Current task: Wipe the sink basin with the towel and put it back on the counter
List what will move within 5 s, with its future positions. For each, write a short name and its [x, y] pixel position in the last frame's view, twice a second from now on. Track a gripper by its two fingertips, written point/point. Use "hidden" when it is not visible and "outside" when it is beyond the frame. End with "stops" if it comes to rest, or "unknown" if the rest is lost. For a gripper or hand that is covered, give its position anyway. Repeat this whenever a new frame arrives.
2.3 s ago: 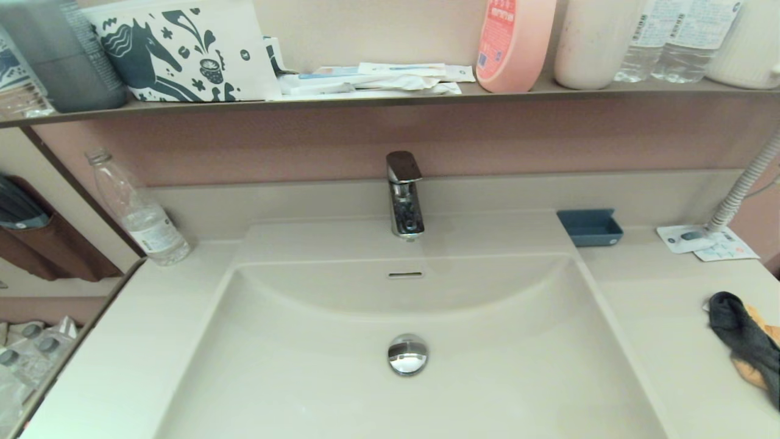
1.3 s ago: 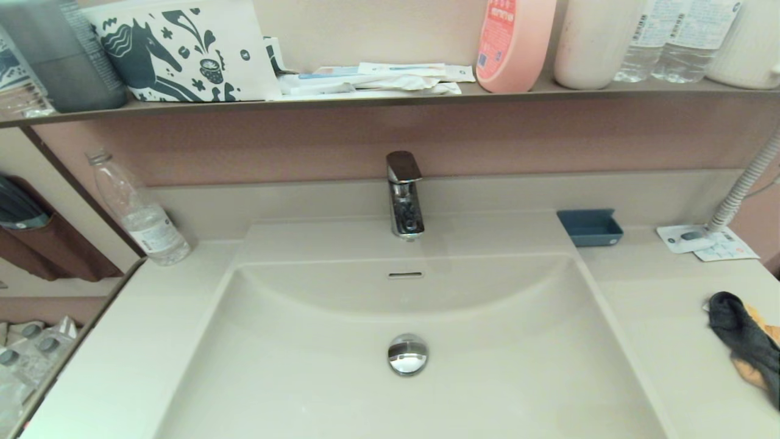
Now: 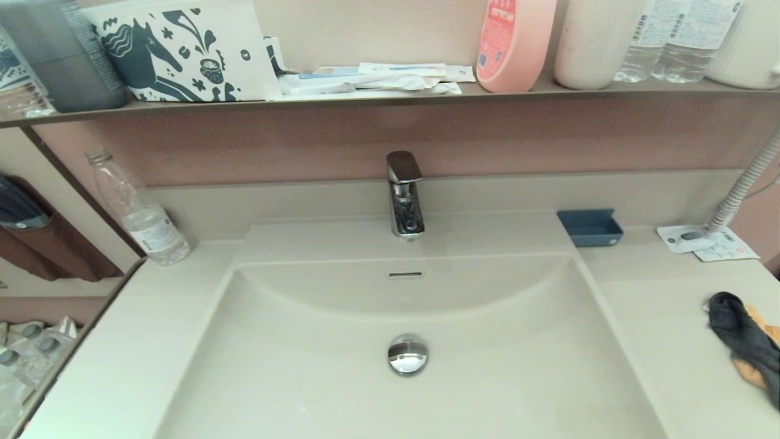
robot's left gripper: outside [11, 365]/[12, 366] [92, 302]/[94, 303] [166, 261]/[167, 261] [274, 230]/[275, 230] [349, 232]/[350, 232] [393, 217]/[394, 218] [418, 199]/[419, 199] [425, 189]/[426, 189] [421, 169]/[422, 169] [417, 151]/[419, 152]

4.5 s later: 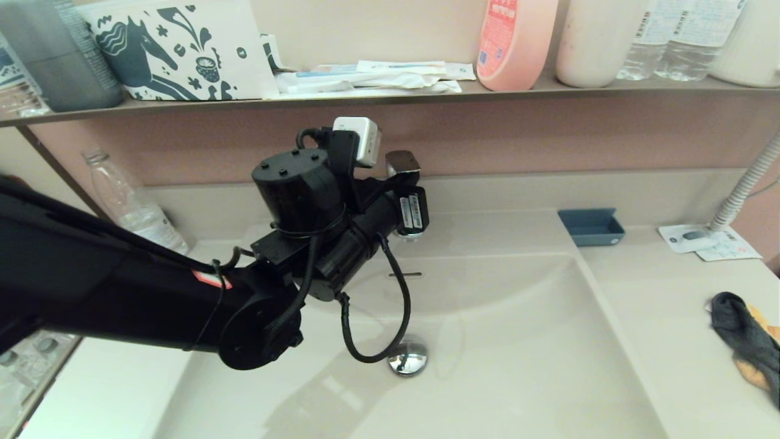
robot's left gripper: [421, 170]/[422, 170] [417, 152]/[419, 152] [408, 181]/[409, 181] [380, 163]/[381, 163] [390, 130]/[391, 131] [414, 129]/[415, 129] [432, 148]/[433, 149] [437, 159]/[438, 160] [420, 128]/[421, 129] [414, 139]/[416, 139] [423, 159]/[424, 159]

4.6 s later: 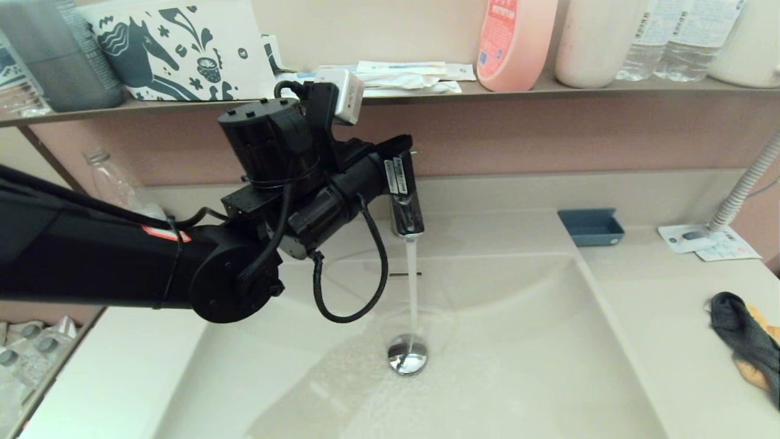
robot's left gripper: [415, 141]/[416, 141] [426, 164]/[427, 164] [426, 165]/[427, 165] [393, 180]/[394, 181] [252, 183]/[253, 183] outside outside outside outside stops

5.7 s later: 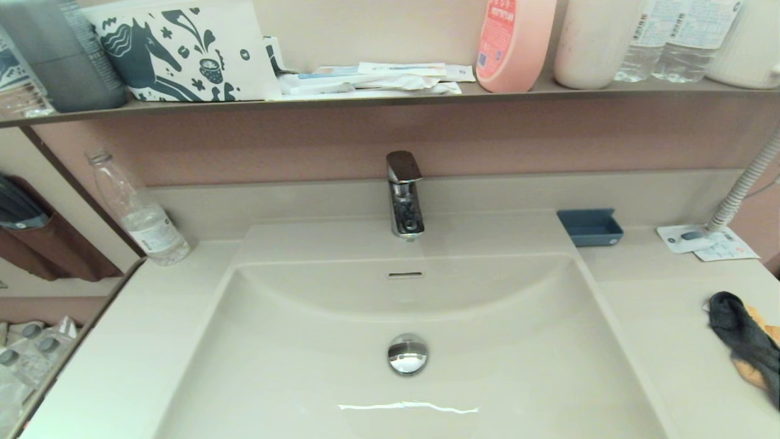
gray and orange towel: [751, 345] [751, 345] [751, 345] [751, 345] [751, 345] [751, 345] [751, 345] [753, 345] [756, 341] [756, 333] [747, 321]
robot's right gripper: outside outside outside outside [779, 345]/outside [732, 359]/outside [739, 367]/outside [750, 375]/outside outside outside outside

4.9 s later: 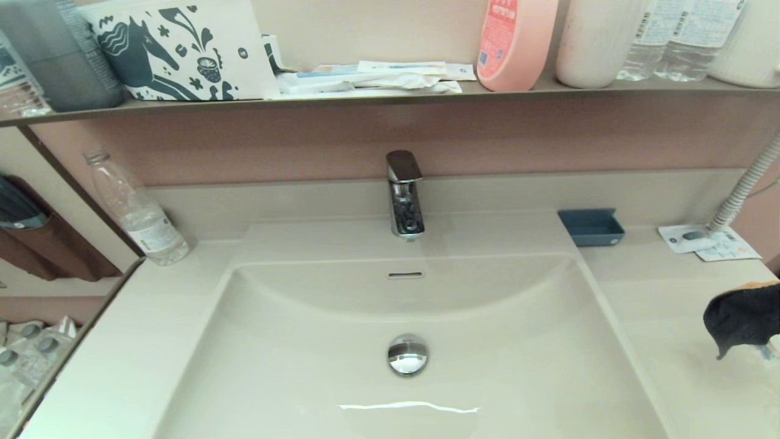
gray and orange towel: [753, 322] [728, 322] [692, 355] [588, 388] [556, 402] [526, 411] [496, 419] [446, 419] [396, 417] [355, 400] [323, 374]
robot's right gripper: outside outside [694, 327]/[700, 330] [577, 373]/[583, 374] [565, 405]/[572, 404] [529, 412]/[535, 412] [475, 435]/[480, 435] outside outside [315, 426]/[320, 424] [293, 397]/[298, 396]

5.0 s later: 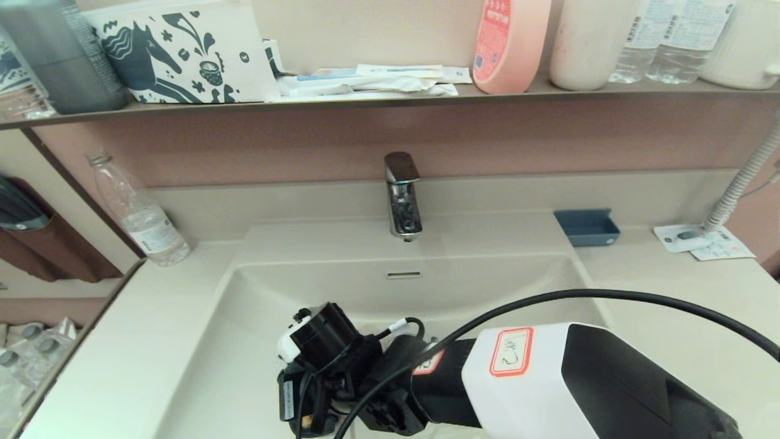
gray and orange towel: [323, 374] [330, 338] [345, 321] [386, 319] [428, 317] [468, 317] [504, 333] [509, 367] [462, 384] [402, 384] [377, 378]
robot's right gripper: [293, 397]/[298, 396] [324, 357]/[328, 356] [349, 349]/[353, 349] [388, 346]/[392, 345] [442, 346]/[446, 346] [495, 346]/[499, 346] [541, 368]/[546, 368] [539, 434]/[545, 433] [439, 438]/[444, 438] [370, 425]/[375, 424] [353, 387]/[358, 386]

